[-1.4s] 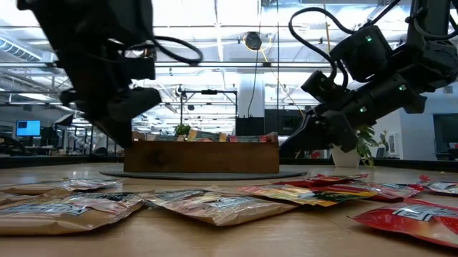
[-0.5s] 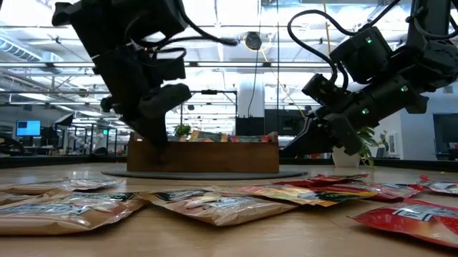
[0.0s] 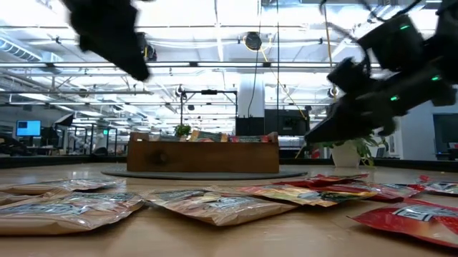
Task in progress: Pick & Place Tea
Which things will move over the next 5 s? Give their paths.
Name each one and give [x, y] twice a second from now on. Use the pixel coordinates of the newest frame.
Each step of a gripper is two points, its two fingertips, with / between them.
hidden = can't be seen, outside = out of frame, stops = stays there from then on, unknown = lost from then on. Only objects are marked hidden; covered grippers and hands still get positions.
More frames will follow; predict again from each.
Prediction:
tan vanilla cinnamon tea packet: [63, 186] [63, 186] [63, 186] [63, 186] [63, 186] [71, 186] [88, 186] [92, 186] [102, 179] [111, 178] [121, 178]
robot's left gripper: [149, 82]/[149, 82] [57, 93]/[54, 90] [50, 146]/[49, 146] outside outside [17, 185]/[18, 185] [72, 182]/[72, 182] [56, 159]/[56, 159] [58, 196]/[58, 196] [63, 200]/[63, 200] [79, 200]/[79, 201]
robot's right gripper: [300, 142]/[300, 142] [338, 75]/[337, 75] [199, 97]/[199, 97] [203, 98]/[203, 98] [189, 113]/[189, 113] [189, 127]/[189, 127] [192, 154]/[192, 154] [180, 165]/[178, 166] [163, 193]/[162, 195] [175, 199]/[170, 201] [172, 193]/[171, 201]

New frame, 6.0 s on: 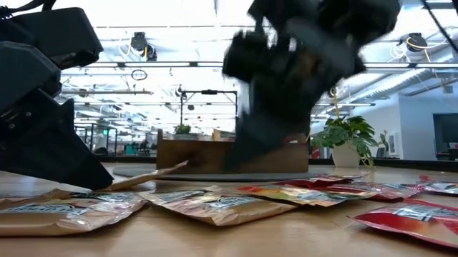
wooden tea box: [233, 154] [233, 154] [233, 154] [233, 154] [227, 154] [250, 154] stops
round grey mat: [219, 173] [219, 173] [219, 173] [220, 173] [216, 173] [233, 173] stops
tan vanilla cinnamon tea packet: [142, 178] [154, 179] [167, 179] [175, 179] [177, 179] [180, 179] [181, 178] [183, 176] [182, 170] [183, 166] [185, 165]
robot's left gripper: [88, 214]/[88, 214] [94, 215]/[95, 216] [111, 224]/[111, 224] [119, 222]/[119, 222] [121, 222]/[121, 222] [123, 222]/[123, 222] [127, 222]/[127, 222] [129, 222]/[129, 222] [131, 221]/[132, 222] [133, 222]/[133, 222] [140, 218]/[141, 219]
robot's right gripper: [217, 162]/[216, 168] [201, 180]/[203, 180] [207, 157]/[211, 165] [218, 173]/[222, 180] [240, 209]/[244, 217] [247, 151]/[250, 156] [222, 177]/[227, 183] [217, 171]/[221, 177] [209, 157]/[213, 166] [205, 142]/[208, 153] [203, 138]/[206, 149]

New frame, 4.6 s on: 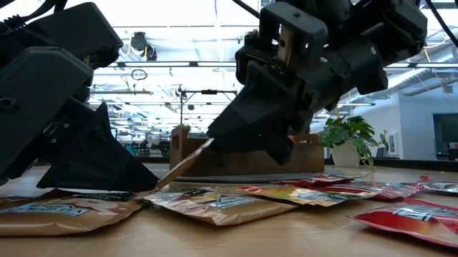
tan vanilla cinnamon tea packet: [183, 166] [187, 167] [195, 174] [198, 173] [200, 175] [194, 168] [195, 128] [209, 61] [228, 64] [249, 55] [253, 75]
tan tea packet: [218, 206] [218, 206] [218, 205] [219, 204] [222, 203] [228, 204] [233, 202] [230, 208] stops
robot's left gripper: [133, 221]/[133, 222] [145, 214]/[146, 216] [147, 213]/[147, 215] [154, 207]/[154, 209] [166, 199]/[167, 202] [161, 198]/[161, 201] [161, 115]/[161, 116] [173, 22]/[175, 21] outside [202, 62]/[210, 49] [219, 68]/[230, 56]
robot's right gripper: [204, 138]/[207, 150] [204, 143]/[208, 153] [210, 155]/[214, 162] [214, 159]/[218, 169] [217, 179]/[218, 185] [209, 191]/[209, 191] [222, 108]/[222, 108] [237, 48]/[237, 48] [259, 48]/[259, 48] [281, 51]/[281, 51] [278, 73]/[278, 73]

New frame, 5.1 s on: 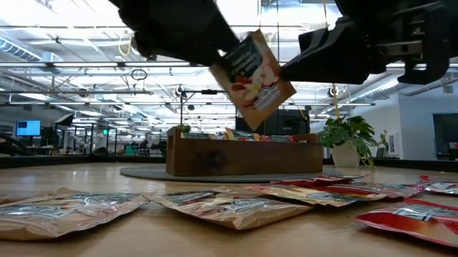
wooden tea box: [244, 154] [244, 154] [244, 154] [244, 154] [243, 154] [242, 154] [241, 154] [240, 154] [240, 154] [240, 154] [225, 154]
tan vanilla cinnamon tea packet: [253, 80] [250, 76] [246, 81] [211, 69] [202, 99] [194, 127] [194, 138] [193, 150] [193, 150] [193, 150] [177, 150]
robot's left gripper: [226, 65]/[239, 51] [237, 75]/[247, 65] [236, 77]/[237, 77] [205, 65]/[205, 65] [190, 94]/[190, 94] [187, 127]/[187, 127] [189, 132]/[191, 131] [184, 112]/[188, 108] [162, 93]/[162, 93] [175, 155]/[175, 155] [161, 171]/[162, 171]
robot's right gripper: [277, 74]/[277, 74] [274, 71]/[274, 71] [274, 74]/[274, 74] [302, 139]/[294, 134] [328, 130]/[327, 130] [326, 130]/[326, 130] [325, 131]/[324, 131] [326, 132]/[325, 132] [338, 125]/[338, 125] [326, 147]/[326, 147] [291, 164]/[291, 164]

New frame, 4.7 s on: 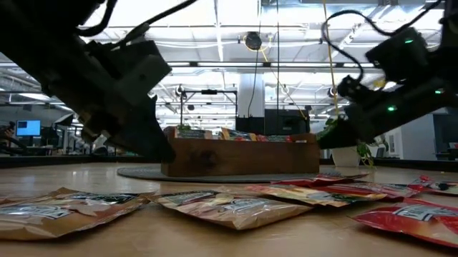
wooden tea box: [240, 154] [215, 154] [208, 154] [203, 154] [205, 154] [208, 154] [220, 154] [231, 154] stops
round grey mat: [228, 173] [218, 173] [220, 173] [222, 173] [223, 173] [225, 173] [233, 173] [239, 172] stops
tan vanilla cinnamon tea packet: [193, 150] [167, 150] [161, 150] [157, 150] [159, 150] [163, 150] [177, 151] [187, 151] stops
robot's left gripper: [175, 161]/[176, 161] [149, 175]/[149, 175] [153, 173]/[153, 174] [122, 127]/[122, 127] [96, 136]/[96, 136] [131, 153]/[131, 153] [144, 153]/[144, 153] [159, 152]/[159, 152] [157, 152]/[157, 152] [149, 140]/[150, 141] [169, 83]/[169, 83]
robot's right gripper: [311, 149]/[311, 149] [289, 171]/[289, 171] [283, 164]/[283, 164] [287, 170]/[287, 170] [281, 161]/[281, 161] [283, 164]/[283, 164] [290, 172]/[290, 172] [302, 145]/[302, 145] [303, 145]/[303, 145] [304, 146]/[304, 146] [314, 146]/[314, 146]

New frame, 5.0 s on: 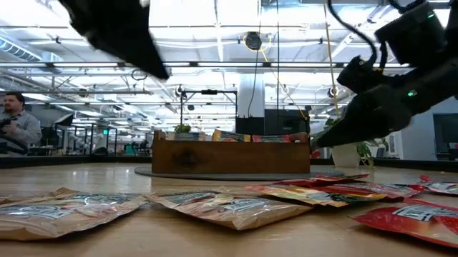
red tea packet: [322, 181] [322, 181] [322, 181] [325, 180] [339, 177] [358, 178] [365, 179] [369, 179] [372, 180] stops
red tea packet: [369, 190] [369, 190] [369, 190] [370, 189] [370, 185] [376, 186] [380, 187] [382, 188] [385, 188] [386, 186] [388, 183]
robot's left gripper: [169, 83]/[169, 83] [236, 102]/[236, 102] [297, 166]/[297, 166] [292, 183]/[293, 183] [301, 179]/[301, 179] [304, 187]/[304, 187] [309, 195]/[309, 195] [319, 175]/[319, 176] [336, 161]/[336, 161] [324, 171]/[324, 171] [332, 186]/[332, 186]
robot's right gripper: [314, 146]/[314, 146] [357, 150]/[357, 150] [387, 137]/[372, 143] [373, 140]/[362, 161] [364, 160]/[363, 179] [367, 156]/[365, 176] [359, 126]/[353, 149] outside/[449, 120] [411, 164]/[409, 174] [407, 176]/[407, 186] [396, 177]/[395, 190]

